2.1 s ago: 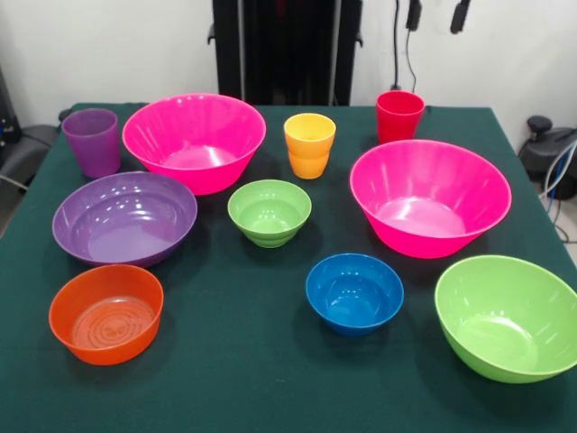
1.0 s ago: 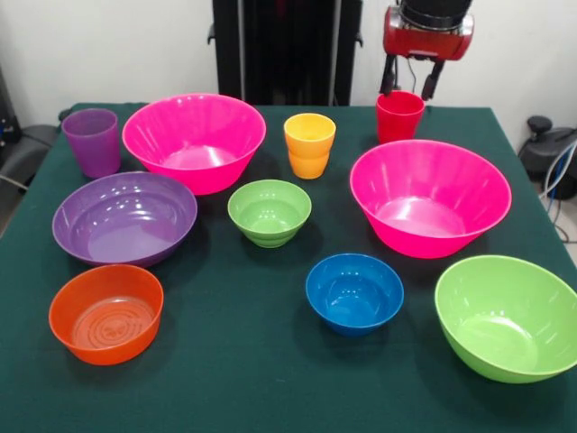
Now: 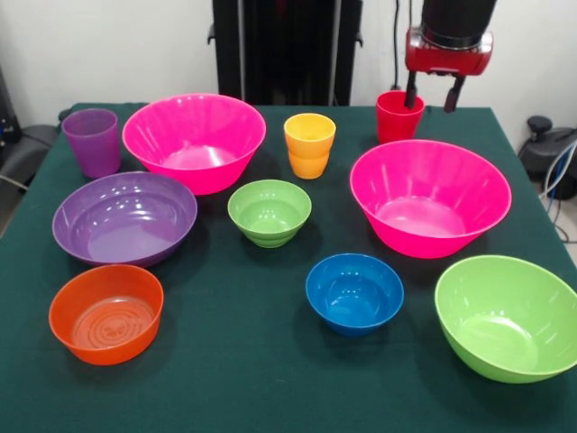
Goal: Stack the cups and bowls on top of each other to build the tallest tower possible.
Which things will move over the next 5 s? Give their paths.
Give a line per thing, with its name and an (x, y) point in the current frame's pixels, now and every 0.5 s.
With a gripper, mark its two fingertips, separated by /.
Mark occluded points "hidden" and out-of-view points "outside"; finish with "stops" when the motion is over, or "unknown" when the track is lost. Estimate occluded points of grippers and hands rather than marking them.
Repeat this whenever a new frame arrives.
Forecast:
red cup: (398, 119) (398, 119) (398, 119) (398, 119) (396, 117) (386, 110) (381, 94) (376, 62) (388, 60) (402, 75) (415, 112)
gripper: (449, 111)/(420, 109) (465, 94)/(436, 91) (456, 84)/(428, 81) (441, 113)/(415, 109) (421, 128)/(397, 124) (401, 126)/(401, 126) (395, 119)/(395, 119) (395, 74)/(395, 74) (410, 80)/(410, 80) (427, 94)/(427, 94) (441, 132)/(441, 132)

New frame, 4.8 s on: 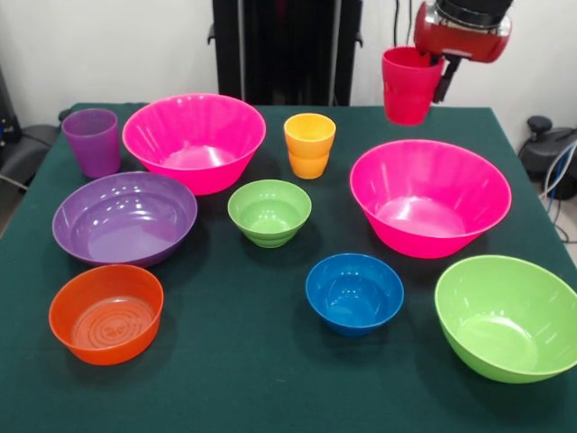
red cup: (411, 85) (417, 137) (418, 176) (422, 198) (429, 203) (434, 202) (428, 185) stops
gripper: (434, 103)/(434, 103) (441, 154)/(441, 154) (438, 196)/(438, 196) (446, 214)/(446, 214) (462, 219)/(445, 217) (471, 208)/(442, 204) (455, 152)/(428, 145) (466, 121)/(437, 113) (462, 116)/(432, 108) (385, 155)/(354, 146) (303, 187)/(273, 177)

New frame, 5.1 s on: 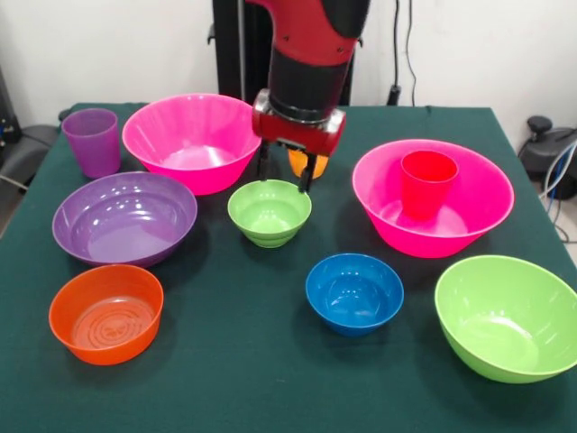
red cup: (427, 185) (427, 185) (443, 181) (453, 190) (463, 198) stops
large pink bowl: (433, 198) (433, 198) (449, 195) (451, 202) (457, 209) stops
small green bowl: (270, 213) (270, 213) (304, 198) (307, 198) (291, 199) (270, 221) (262, 219) (272, 175) (307, 113) (351, 108) (394, 121)
gripper: (300, 192)/(270, 182) (329, 211)/(300, 205) (354, 214)/(326, 209) (350, 209)/(322, 205) (336, 207)/(313, 204) (312, 209)/(312, 209) (303, 211)/(303, 211) (307, 179)/(307, 179) (351, 97)/(351, 97) (399, 107)/(399, 107) (443, 116)/(443, 116)

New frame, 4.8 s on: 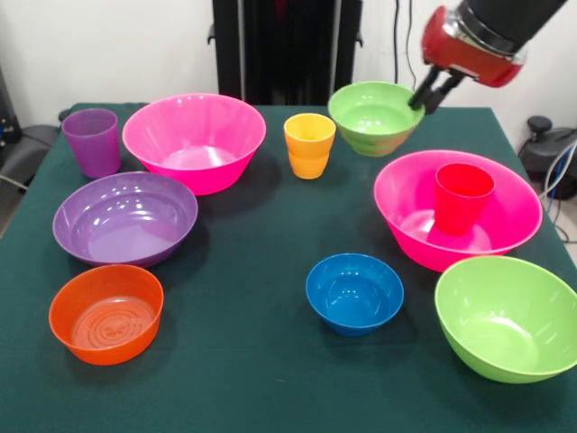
small green bowl: (376, 117) (420, 127) (451, 143) (459, 159) (468, 138) (486, 136) (488, 143) (487, 149) (481, 153) (474, 155) (472, 162)
gripper: (426, 114)/(426, 114) (480, 126)/(480, 126) (501, 140)/(501, 140) (509, 159)/(509, 159) (516, 140)/(516, 140) (535, 141)/(535, 141) (533, 145)/(533, 145) (536, 153)/(536, 153) (526, 156)/(526, 156) (518, 160)/(518, 160) (524, 173)/(498, 156)

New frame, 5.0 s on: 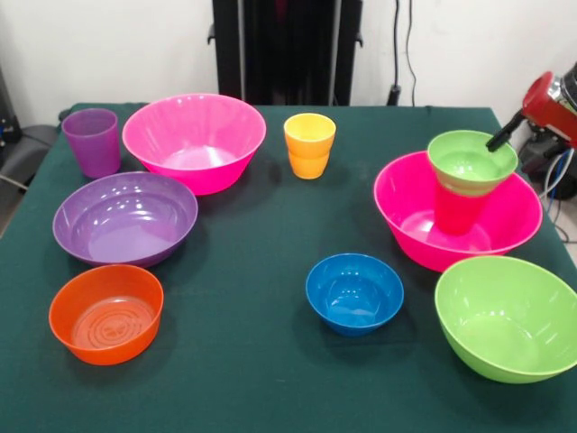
yellow cup: (309, 145) (309, 145) (309, 145) (309, 145) (309, 145) (309, 145) (309, 145) (309, 145) (309, 145) (313, 144) (324, 143)
gripper: (525, 172)/(498, 156) (522, 172)/(496, 155) (528, 132)/(501, 113) (534, 101)/(504, 81) (397, 102)/(365, 80) (265, 106)/(234, 88) (278, 103)/(251, 91) (330, 106)/(303, 99) (340, 127)/(313, 121) (358, 147)/(331, 144) (355, 154)/(349, 153)

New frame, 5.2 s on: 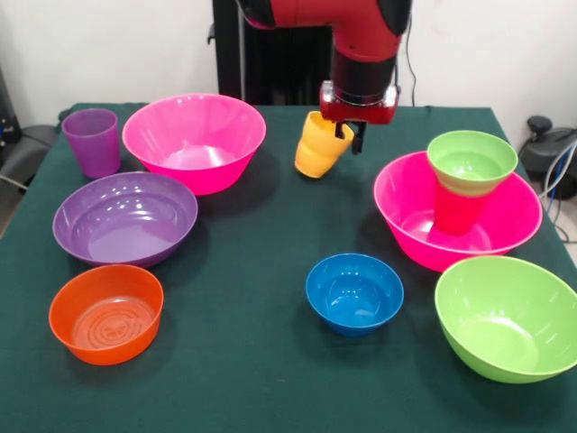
yellow cup: (323, 144) (323, 101) (331, 80) (353, 60) (389, 51) (438, 60) (457, 69) (469, 91) (477, 108) (481, 121) (473, 130)
gripper: (353, 154)/(347, 154) (344, 119)/(344, 119) (362, 62)/(362, 62) (384, 65)/(384, 65) (426, 50)/(426, 50) (479, 56)/(479, 56) (501, 62)/(501, 62) (505, 86)/(505, 86) (513, 106)/(513, 106) (518, 116)/(518, 116) (508, 126)/(508, 126)

